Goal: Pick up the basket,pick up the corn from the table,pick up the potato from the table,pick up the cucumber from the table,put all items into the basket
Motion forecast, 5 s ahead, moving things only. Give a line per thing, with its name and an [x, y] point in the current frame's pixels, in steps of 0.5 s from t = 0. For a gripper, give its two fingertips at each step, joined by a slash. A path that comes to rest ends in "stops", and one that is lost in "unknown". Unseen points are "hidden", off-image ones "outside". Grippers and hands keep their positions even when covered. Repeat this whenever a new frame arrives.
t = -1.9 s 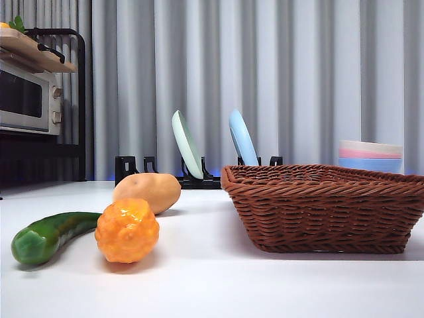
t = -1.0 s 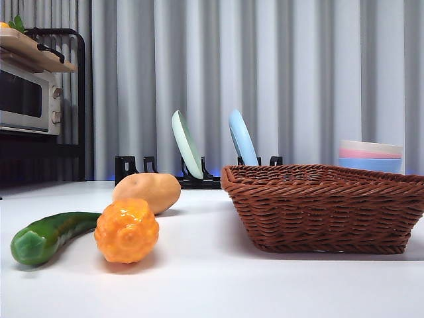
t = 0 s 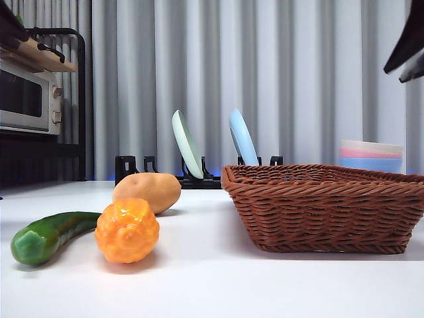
brown wicker basket: [326, 207] [326, 207] [333, 208] [336, 180] [335, 132] [335, 129] [332, 122] [283, 135] [267, 130] [268, 127] [278, 123]
tan potato: [146, 193] [146, 193] [146, 193] [146, 193] [146, 193] [146, 193] [162, 123] [203, 29] [235, 80] [274, 102] [303, 104]
left gripper: [19, 48]/[28, 39] [11, 54]/[38, 33] [12, 61]/[42, 37] [48, 74]/[79, 51] [129, 127]/[154, 119] [142, 187]/[163, 194] [148, 123]/[181, 129] [177, 29]/[230, 27] [214, 86]/[264, 85] [213, 68]/[270, 45] outside
right gripper: [386, 72]/[401, 81] [365, 110]/[404, 130] [365, 154]/[389, 164] [368, 151]/[383, 154] [376, 97]/[390, 101] [378, 93]/[391, 97] [370, 90]/[384, 94] [317, 109]/[329, 110] [303, 103]/[314, 104] [305, 98]/[317, 100] [316, 92]/[328, 95]

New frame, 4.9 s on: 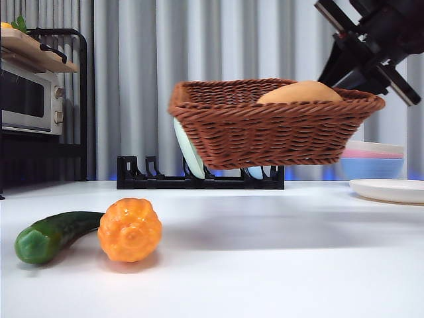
brown wicker basket: [275, 123] [291, 124] [291, 124] [291, 124] [269, 124] [246, 123] [250, 118] [263, 104] [282, 96] [287, 97] [291, 104]
tan potato: [300, 104] [314, 106] [314, 106] [314, 106] [295, 104] [277, 99] [279, 99] [288, 89] [304, 83] [309, 83] [313, 86]
green cucumber: [56, 235] [56, 235] [56, 235] [45, 135] [154, 1] hidden hidden hidden hidden hidden hidden
orange corn cob: [127, 231] [127, 231] [136, 229] [136, 229] [136, 229] [136, 229] [136, 229] [136, 229] [136, 229] [122, 228] [89, 74]
left gripper: outside [1, 177]/[76, 186] [31, 232]/[91, 237] [17, 138]/[62, 143] outside [211, 93]/[248, 73] outside [79, 156]/[156, 145] [91, 200]/[169, 198] [94, 230]/[149, 242] [58, 70]/[115, 75]
right gripper: [313, 91]/[325, 95] [329, 92]/[341, 95] [329, 92]/[341, 95] [329, 92]/[341, 95] [307, 91]/[319, 93] [291, 85]/[302, 89] [294, 84]/[306, 88] [306, 75]/[318, 78] [324, 68]/[335, 71] [330, 68]/[341, 71] [333, 73]/[344, 76]

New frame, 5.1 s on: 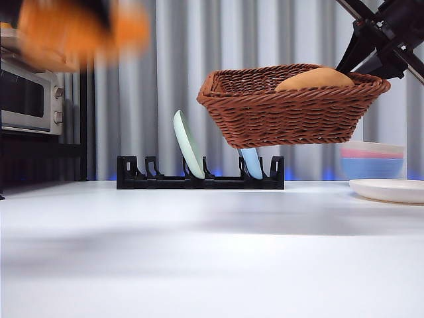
brown wicker basket: [291, 105] [255, 111] [234, 110] [221, 110] [222, 112] [223, 120] [213, 163] [200, 205] stops
tan potato: [315, 87] [285, 85] [268, 80] [258, 77] [259, 78] [256, 90] [241, 137] [231, 180] stops
orange corn cob: [82, 33] hidden hidden [185, 58] [175, 66] [174, 90] [180, 141] [178, 182] stops
left gripper: [50, 28]/[109, 30] outside outside [163, 67]/[202, 74] [155, 71]/[200, 76] [148, 76]/[201, 77] outside outside outside outside [21, 48]/[26, 43]
right gripper: [333, 74]/[344, 77] [300, 71]/[312, 75] [283, 67]/[296, 71] [273, 65]/[286, 69] [274, 64]/[287, 69] [272, 76]/[284, 80] [266, 126]/[278, 129] [254, 156]/[285, 173] [264, 66]/[306, 99] [327, 15]/[342, 26] [350, 38]/[355, 43]

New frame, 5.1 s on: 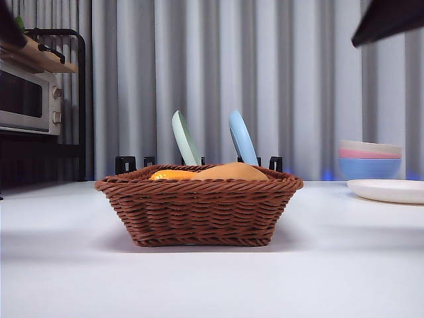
left gripper: [21, 48]/[26, 43] [3, 27]/[9, 21] [4, 31]/[9, 25] outside outside outside outside outside outside outside outside
right gripper: [352, 42]/[356, 46] [366, 53]/[370, 59] [367, 53]/[370, 59] [367, 54]/[370, 60] [367, 54]/[370, 60] [367, 54]/[370, 60] [367, 54]/[370, 60] [385, 47]/[388, 53] outside outside outside

